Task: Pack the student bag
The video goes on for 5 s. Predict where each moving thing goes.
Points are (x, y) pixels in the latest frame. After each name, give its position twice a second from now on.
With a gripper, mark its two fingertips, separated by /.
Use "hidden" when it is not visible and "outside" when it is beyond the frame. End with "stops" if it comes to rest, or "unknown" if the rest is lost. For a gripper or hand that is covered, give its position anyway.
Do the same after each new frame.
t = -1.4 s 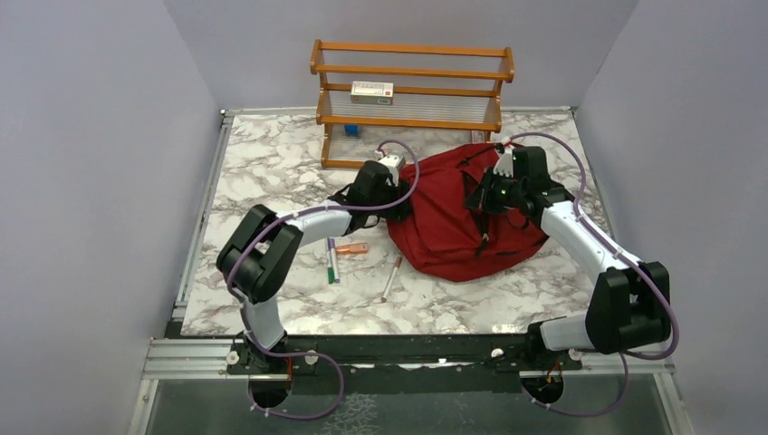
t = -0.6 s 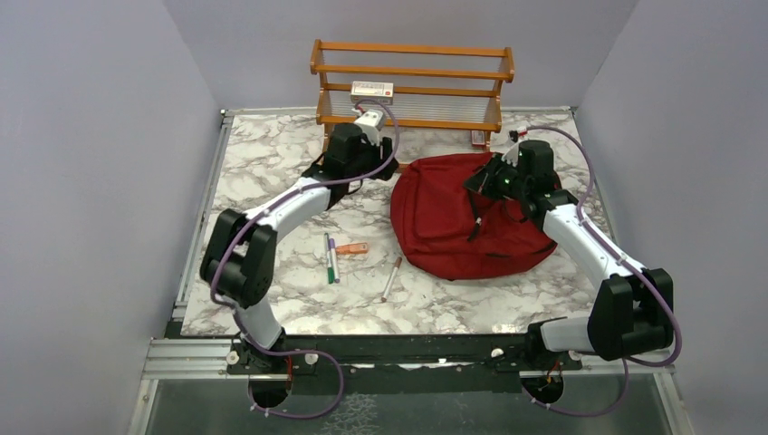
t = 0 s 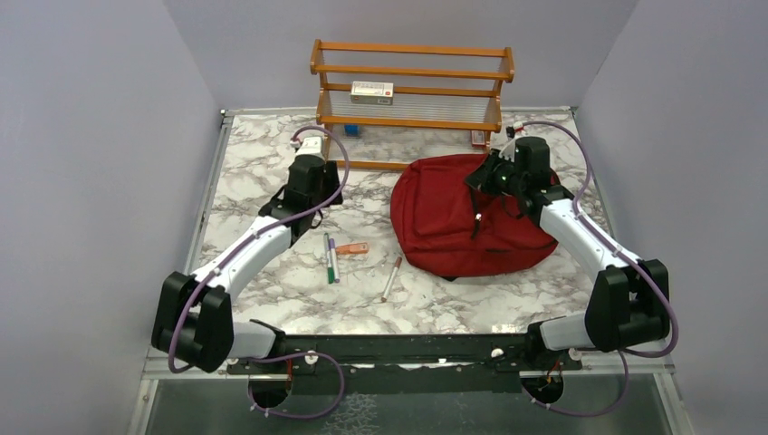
pink highlighter: hidden hidden hidden (240, 263) (241, 261) (258, 244) (319, 195) (390, 158) (427, 156) (435, 157) (442, 157)
robot's left gripper: (316, 188)/(338, 187) (268, 232)/(293, 206) (233, 265)/(238, 231) (229, 274)/(229, 248) (227, 268)/(227, 257) (243, 242)/(244, 235) (311, 179)/(315, 175) (397, 147)/(401, 146) (429, 144)/(433, 144) (437, 146)/(441, 146) (439, 149)/(444, 148)
robot's right gripper: (466, 179)/(468, 179) (467, 182)/(469, 182) (466, 183)/(468, 184) (465, 187)/(467, 187) (466, 187)/(467, 187) (465, 185)/(472, 186) (469, 171)/(484, 174) (447, 160)/(456, 161) (439, 170)/(445, 170) (434, 170)/(441, 172) (434, 169)/(437, 170)

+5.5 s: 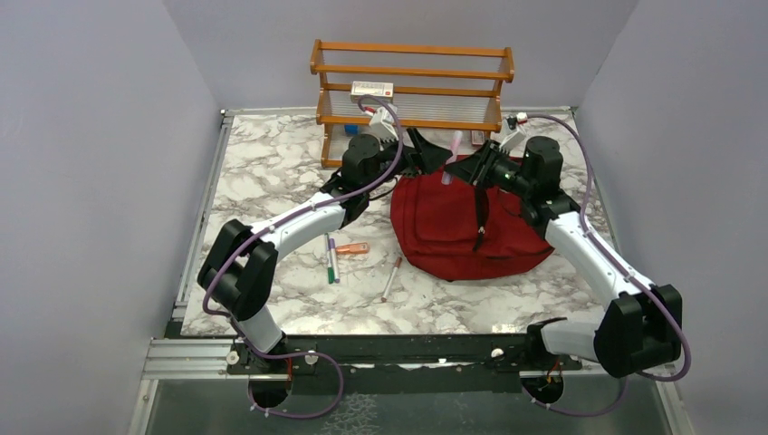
pink highlighter: (451, 157) (494, 171) (522, 180) (521, 187) (517, 191) (509, 192) hidden hidden hidden hidden hidden
robot's left gripper: (430, 153)/(451, 152) (423, 158)/(449, 160) (458, 170)/(485, 183) (460, 183)/(482, 200) (463, 186)/(476, 199) (466, 191)/(466, 191) (465, 193)/(465, 193) (468, 190)/(468, 190) (468, 190)/(468, 190) (468, 190)/(468, 190) (456, 185)/(456, 185)
robot's right gripper: (446, 167)/(449, 168) (490, 178)/(496, 180) (515, 188)/(521, 191) (515, 194)/(521, 197) (511, 199)/(517, 202) (497, 198)/(502, 200) (486, 194)/(491, 196) (477, 202)/(482, 205) (470, 214)/(474, 217) (467, 211)/(476, 217) (490, 197)/(500, 201)

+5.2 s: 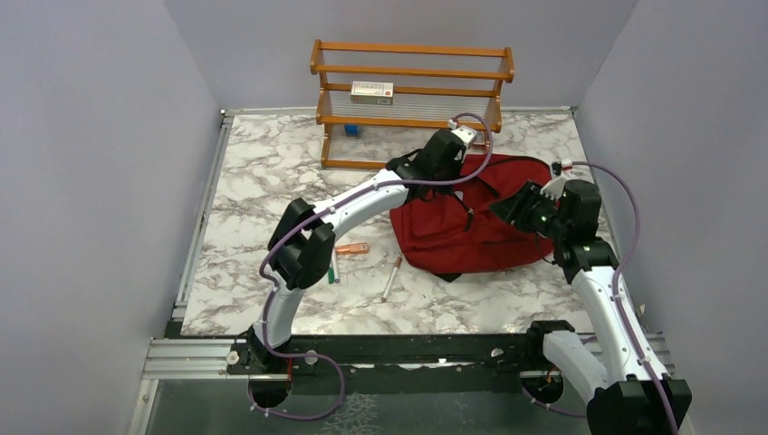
white marker with brown cap: (391, 279) (391, 279) (391, 279) (391, 279) (389, 281) (402, 288) (432, 268) (475, 228) (476, 192) (462, 179) (456, 189)
robot's right gripper: (490, 205)/(499, 209) (430, 252)/(440, 253) (396, 281)/(409, 280) (382, 274)/(397, 274) (389, 276)/(395, 275) (392, 294)/(395, 293) (414, 268)/(417, 267) (483, 225)/(486, 226) (484, 172)/(486, 173) (462, 178)/(464, 179) (453, 192)/(457, 194)

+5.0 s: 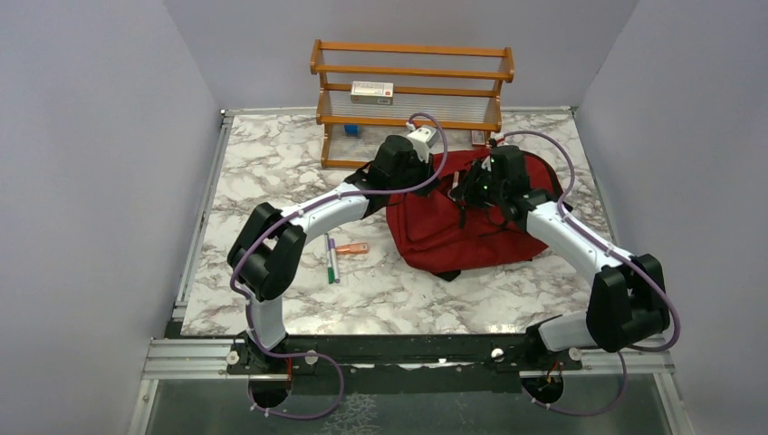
robot's right gripper: (453, 192)/(457, 193) (459, 191)/(470, 194) (438, 235)/(448, 232) (408, 295)/(416, 287) (372, 293)/(379, 283) (346, 282)/(357, 275) (339, 271)/(351, 266) (338, 268)/(349, 263) (336, 268)/(347, 263) (334, 267)/(346, 262) (330, 265)/(343, 259)

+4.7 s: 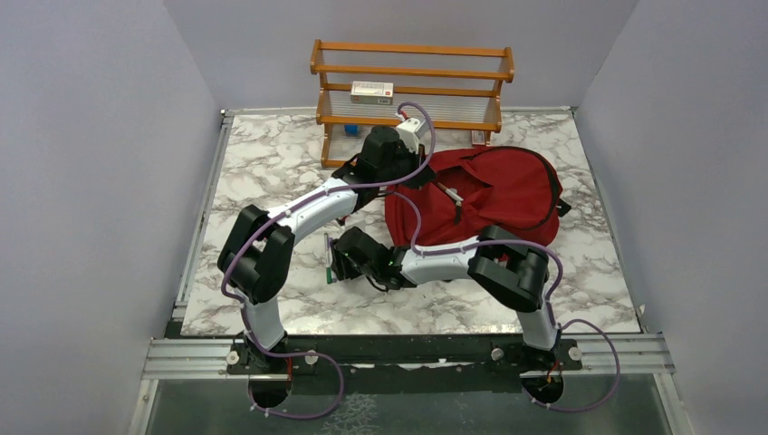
white marker with purple cap: (332, 260) (331, 260) hidden hidden hidden (355, 273) (371, 278) (411, 263) (456, 220) (466, 188) (460, 187)
robot's right gripper: (333, 266)/(345, 261) (329, 265)/(343, 259) (327, 265)/(341, 260) (332, 263)/(341, 259) (327, 261)/(338, 255) (350, 271)/(353, 269) (379, 289)/(381, 287) (415, 272)/(418, 271) (479, 214)/(483, 214) (470, 185)/(473, 186) (462, 194)/(465, 195)

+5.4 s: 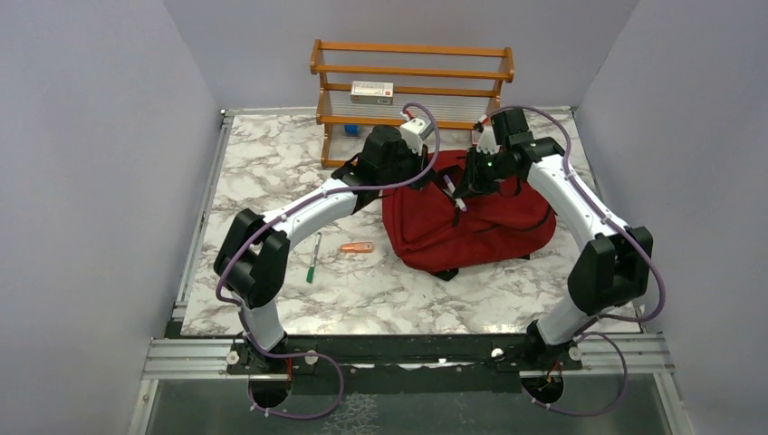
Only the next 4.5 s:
white marker with purple cap: (455, 193) (454, 195) (446, 189) (445, 189) (443, 187) stops
white marker with green cap: (314, 258) (314, 258) (314, 258) (314, 258) (314, 258) (314, 258) (314, 258) (314, 258) (325, 261) (341, 272)
robot's left gripper: (436, 174)/(436, 174) (438, 176)/(438, 176) (437, 176)/(437, 176) (432, 177)/(432, 177) (429, 174)/(429, 174) (422, 167)/(422, 167) stops
robot's right gripper: (456, 195)/(459, 196) (448, 177)/(458, 178) (470, 202)/(480, 202) (407, 276)/(416, 271) (357, 300)/(365, 293) (317, 279)/(330, 270) (312, 269)/(330, 258) (306, 259)/(324, 249) (322, 258)/(327, 254) (340, 277)/(344, 272)

